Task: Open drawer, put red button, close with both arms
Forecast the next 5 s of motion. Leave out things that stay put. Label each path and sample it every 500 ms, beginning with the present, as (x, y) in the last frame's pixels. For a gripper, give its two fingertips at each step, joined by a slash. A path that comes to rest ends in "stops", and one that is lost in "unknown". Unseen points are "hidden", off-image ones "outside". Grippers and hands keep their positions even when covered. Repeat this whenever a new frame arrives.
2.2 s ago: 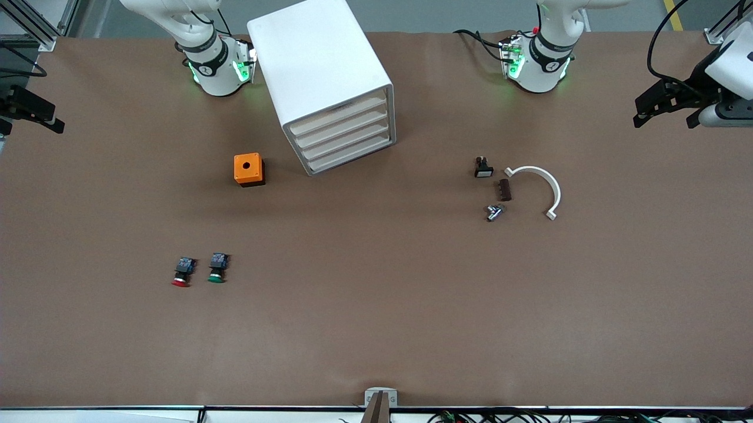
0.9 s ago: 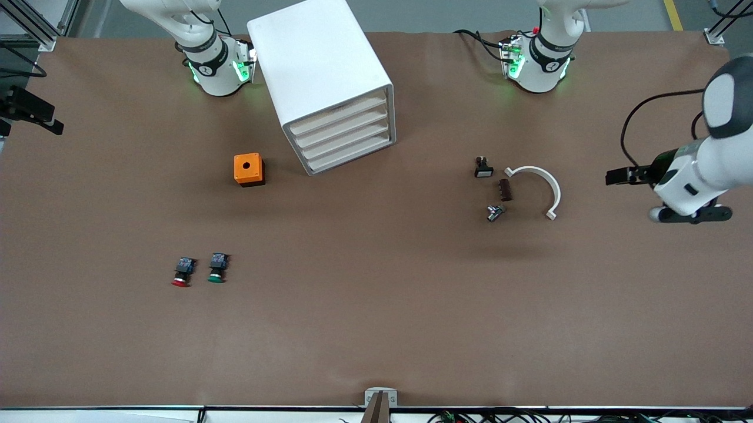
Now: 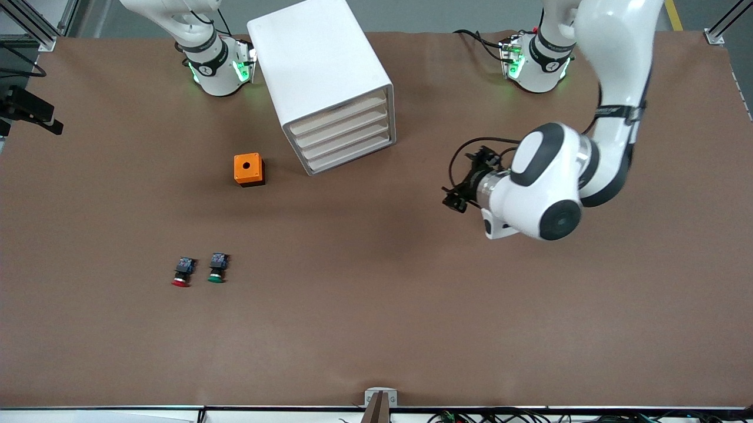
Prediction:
red push button: (184, 271) (184, 271) (184, 271) (184, 271) (184, 271) (184, 271) (184, 271) (184, 271) (184, 271) (185, 269) (203, 248)
white drawer: (331, 100) (331, 100) (331, 100) (331, 100) (331, 100) (333, 106) (342, 125) (354, 148) stops
robot's left gripper: (446, 187)/(467, 156) (403, 175)/(408, 145) (381, 157)/(381, 137) (367, 132)/(367, 118) (361, 113)/(361, 107) (363, 115)/(363, 112) (379, 145)/(379, 142) (391, 164)/(391, 159) (394, 184)/(400, 161) (414, 201)/(429, 174) (435, 238)/(451, 212)
robot's right gripper: (11, 131)/(60, 130) (11, 131)/(60, 130) (10, 131)/(59, 130) (8, 138)/(57, 138) (52, 197)/(94, 197) (103, 235)/(139, 238) (140, 254)/(172, 259) (159, 261)/(188, 267) (169, 260)/(198, 265) (178, 262)/(194, 265) (180, 259)/(193, 262)

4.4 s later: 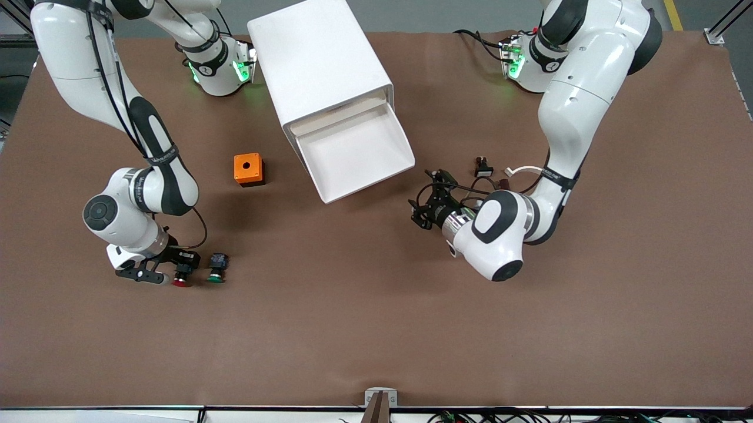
red push button: (184, 271) (201, 250) (218, 229) (267, 200) (325, 176) (350, 172) (354, 172) (353, 172) (350, 167) (340, 148) (333, 131)
white drawer: (354, 148) (354, 148) (354, 148) (354, 148) (354, 148) (354, 148) (354, 148) (354, 148) (352, 144) (343, 126) (335, 108)
robot's left gripper: (411, 197)/(426, 170) (435, 235)/(450, 208) (440, 262)/(460, 237) (430, 265)/(454, 241) (409, 253)/(436, 232) (389, 238)/(417, 219) (385, 232)/(413, 213) (370, 213)/(400, 197) (355, 191)/(385, 178) (344, 171)/(375, 160) (336, 151)/(365, 139)
robot's right gripper: (176, 261)/(195, 265) (180, 261)/(193, 263) (197, 226)/(211, 233) (285, 174)/(298, 184) (339, 158)/(349, 169) (362, 158)/(371, 168) (355, 157)/(371, 177) (265, 167)/(299, 186) (135, 175)/(176, 180) (51, 167)/(93, 167) (43, 165)/(86, 166)

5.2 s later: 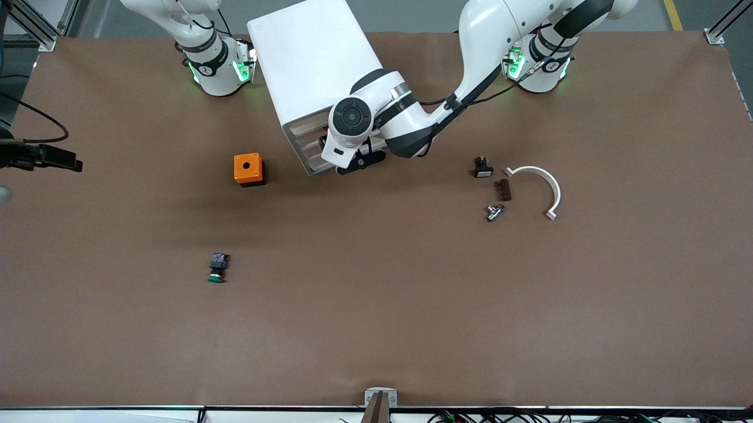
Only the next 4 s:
robot's left gripper: (331, 141)/(360, 129) (332, 144)/(360, 132) (368, 182)/(400, 169) (468, 176)/(508, 175) (551, 169)/(588, 160) (609, 164)/(652, 164) (641, 152)/(687, 153) stops
robot's right gripper: (34, 166)/(79, 167) (20, 164)/(67, 164) (19, 149)/(66, 150) (16, 140)/(64, 140) (10, 137)/(56, 138) outside/(45, 143) outside/(43, 145) outside/(49, 152) (8, 153)/(57, 152)

